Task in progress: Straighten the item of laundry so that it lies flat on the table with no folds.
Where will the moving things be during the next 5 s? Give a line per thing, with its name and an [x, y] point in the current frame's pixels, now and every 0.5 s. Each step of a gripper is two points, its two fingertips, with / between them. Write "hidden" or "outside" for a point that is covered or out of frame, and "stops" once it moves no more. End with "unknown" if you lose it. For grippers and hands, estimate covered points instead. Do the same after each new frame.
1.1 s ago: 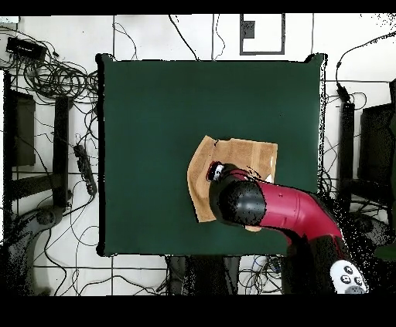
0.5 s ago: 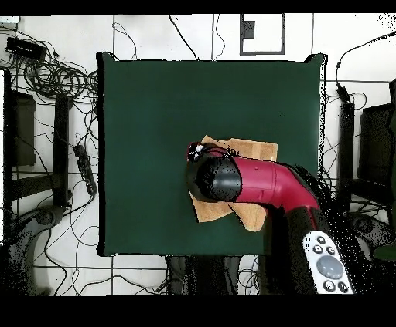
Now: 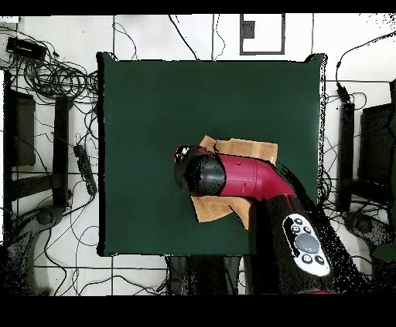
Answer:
gripper: [190, 151]/[203, 154] [168, 154]/[181, 156] [161, 159]/[173, 161] [169, 169]/[181, 171] [194, 175]/[207, 179] [205, 184]/[217, 189] [199, 188]/[211, 193] [194, 186]/[206, 190] [189, 195]/[200, 199] [185, 203]/[196, 206] [189, 206]/[189, 206]

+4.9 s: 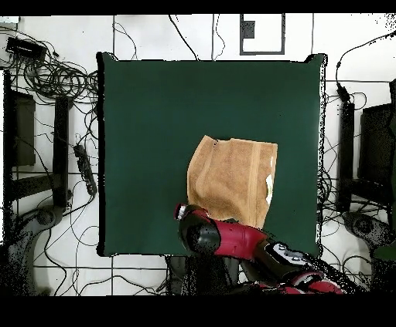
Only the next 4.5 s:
tan towel: [232, 181] [231, 182] [224, 183] [208, 185] [204, 184] stops
gripper: [189, 206]/[189, 206] [186, 205]/[186, 205] [174, 206]/[174, 206] [158, 204]/[158, 204] [153, 203]/[165, 207] [154, 203]/[166, 207] [158, 196]/[171, 201] [178, 170]/[192, 177] [186, 155]/[202, 162] [205, 136]/[223, 144]

